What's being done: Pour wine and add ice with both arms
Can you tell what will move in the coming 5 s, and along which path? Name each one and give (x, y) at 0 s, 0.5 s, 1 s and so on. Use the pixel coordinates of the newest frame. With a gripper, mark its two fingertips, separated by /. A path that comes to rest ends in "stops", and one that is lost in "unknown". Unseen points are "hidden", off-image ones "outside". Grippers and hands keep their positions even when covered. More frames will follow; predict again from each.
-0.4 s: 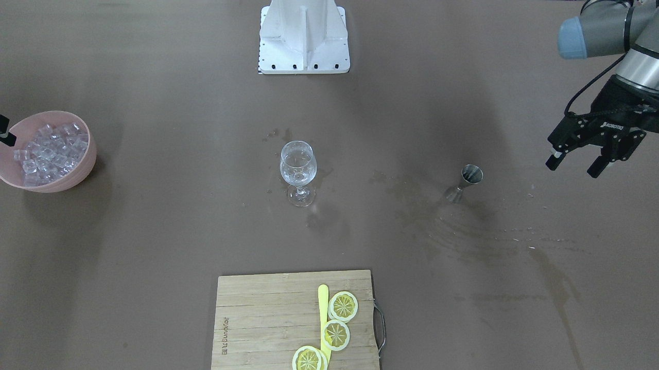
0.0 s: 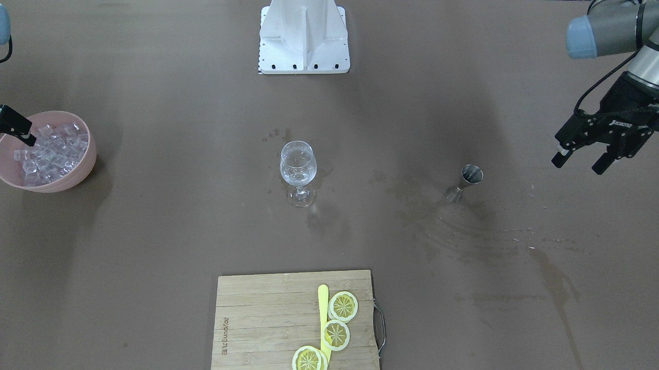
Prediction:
clear ice cube: (49, 157) (49, 157) (49, 157) (49, 157) (49, 157) (50, 156) (55, 151) (77, 147) (100, 143) (164, 139) (231, 136)
robot's left gripper: (594, 172)/(556, 166) (595, 173)/(557, 167) (596, 174)/(558, 168) (596, 174)/(558, 168) (595, 174)/(558, 168) (596, 173)/(558, 168) (596, 172)/(558, 166) (605, 172)/(568, 167) (654, 169)/(609, 165) outside outside
robot's right gripper: (35, 150)/outside (49, 155)/(15, 156) (62, 158)/(31, 159) (63, 160)/(37, 161) (63, 162)/(42, 163) (59, 162)/(48, 163) (59, 156)/(48, 158) (68, 157)/(56, 158) (97, 154)/(85, 155) (164, 149)/(152, 149) (236, 146)/(224, 146)

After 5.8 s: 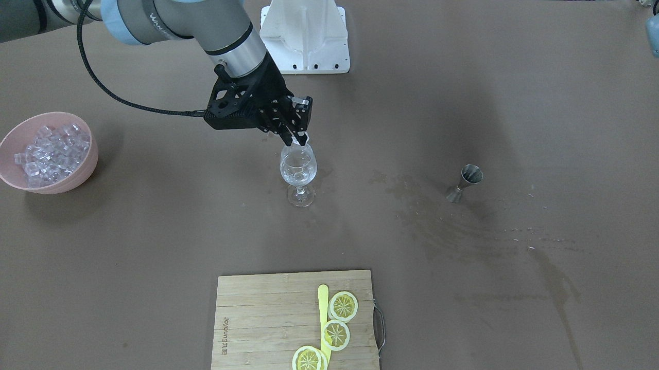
clear ice cube: (300, 141) (299, 150) (299, 160) (299, 169) stops
robot's right gripper: (304, 148)/(293, 148) (305, 149)/(293, 150) (298, 154)/(287, 154) (299, 157)/(281, 156) (303, 154)/(263, 154) (213, 165)/(169, 166) (88, 172)/(35, 178) outside outside outside outside

